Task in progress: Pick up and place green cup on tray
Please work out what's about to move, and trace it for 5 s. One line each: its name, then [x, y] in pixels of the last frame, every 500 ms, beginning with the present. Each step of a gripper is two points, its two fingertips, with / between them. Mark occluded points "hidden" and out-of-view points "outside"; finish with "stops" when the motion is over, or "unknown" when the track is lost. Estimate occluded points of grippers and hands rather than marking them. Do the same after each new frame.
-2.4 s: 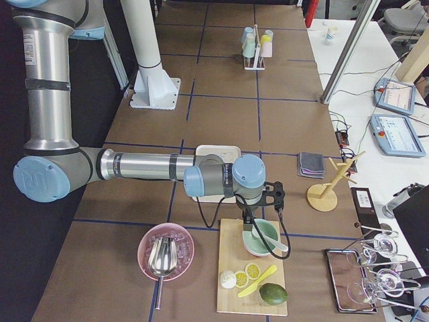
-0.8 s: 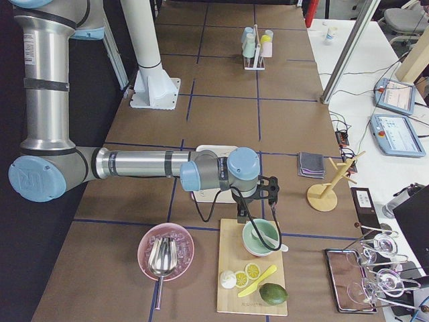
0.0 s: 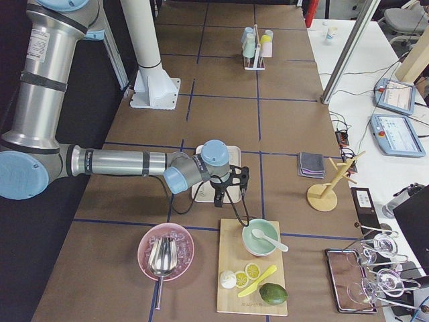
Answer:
cream rectangular tray: [218, 173] [218, 173] [218, 173] [218, 173] [219, 170] [221, 167] [223, 164] [232, 144] [241, 120] [237, 110] [233, 99]
robot's right gripper: [224, 183]/[221, 203] [218, 192]/[216, 210] [216, 190]/[213, 208] [214, 192]/[212, 209] [213, 198]/[212, 208] [213, 202]/[212, 203] [216, 191]/[216, 192] [224, 171]/[224, 172] [235, 141]/[235, 142] [232, 119]/[232, 120] [228, 112]/[228, 113]

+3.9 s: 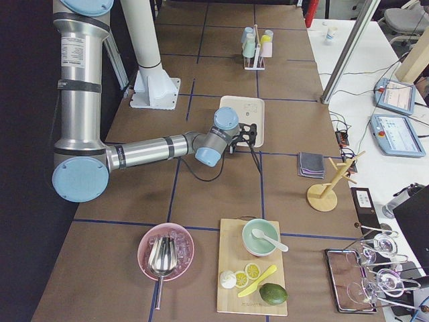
cream rectangular tray: [241, 121] [238, 111] [234, 100] [230, 92] [228, 94] stops
robot's left gripper: outside outside outside outside outside outside outside outside outside outside outside/[243, 3]
robot's right gripper: [235, 144]/[235, 145] [233, 121]/[233, 122] [228, 113]/[228, 114] [224, 109]/[223, 110] [222, 108]/[221, 109] [222, 105]/[222, 111] [232, 97]/[229, 111] [244, 100]/[240, 115] [250, 110]/[249, 125] [252, 129]/[252, 145] [249, 146]/[250, 163]

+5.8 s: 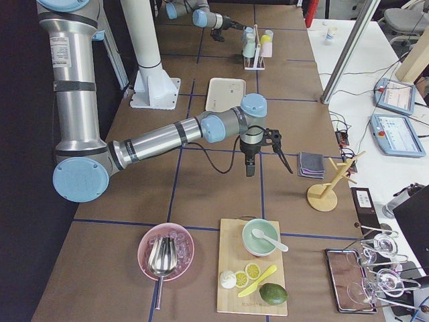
robot's left gripper: [246, 27]/[236, 23] [244, 40]/[236, 34] [245, 46]/[237, 39] [248, 51]/[240, 44] [252, 51]/[244, 44] [255, 50]/[247, 43] [255, 52]/[248, 45] [255, 51]/[249, 46] [255, 50]/[250, 45] stops

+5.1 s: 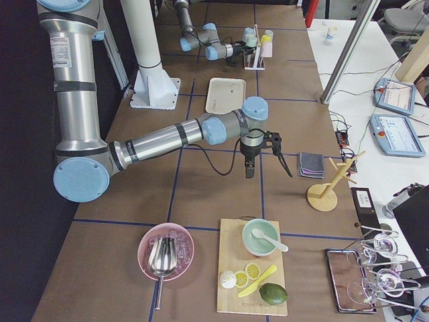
light green cup: [251, 44] [251, 42] [251, 41] [252, 38] [251, 34] [250, 25] [249, 16] [246, 16] [241, 27] [237, 38] [234, 50]
robot's left gripper: [256, 48]/[251, 43] [257, 46]/[251, 42] [257, 43]/[251, 40] [257, 42]/[252, 38] [257, 36]/[252, 32] [258, 27]/[253, 24] [258, 14]/[252, 14] [250, 14]/[242, 19] [245, 23]/[237, 31] [242, 37]/[234, 46] [241, 52]/[232, 60]

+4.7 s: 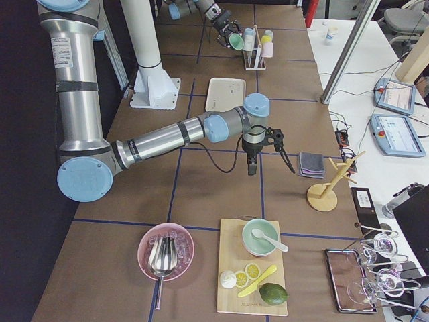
light green cup: [235, 41] [233, 54] [232, 65] [232, 73] [232, 77] [231, 82] [231, 83] stops
robot's left gripper: [242, 42]/[234, 50] [241, 57]/[232, 63] [238, 67]/[230, 72] [239, 76]/[231, 80] [236, 83]/[229, 86] [236, 85]/[229, 88] stops

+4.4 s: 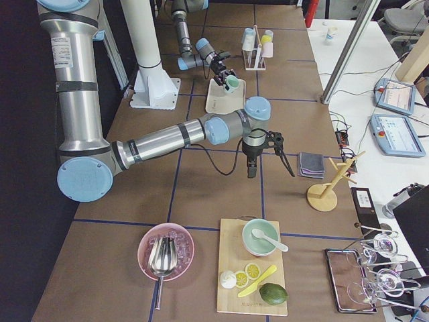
robot's left gripper: [237, 86]/[229, 90] [237, 85]/[227, 89] [238, 84]/[227, 89] [238, 83]/[228, 87] [243, 71]/[232, 77] [253, 51]/[243, 58] [263, 21]/[255, 27] outside/[256, 2] outside outside outside
robot's right gripper: [249, 159]/[250, 177] [249, 159]/[250, 177] [249, 159]/[250, 177] [249, 159]/[250, 177] [250, 158]/[251, 176] [251, 156]/[253, 174] [253, 154]/[255, 172] [255, 155]/[256, 173] [255, 154]/[256, 173] [256, 176]/[259, 197] [250, 201]/[253, 225]

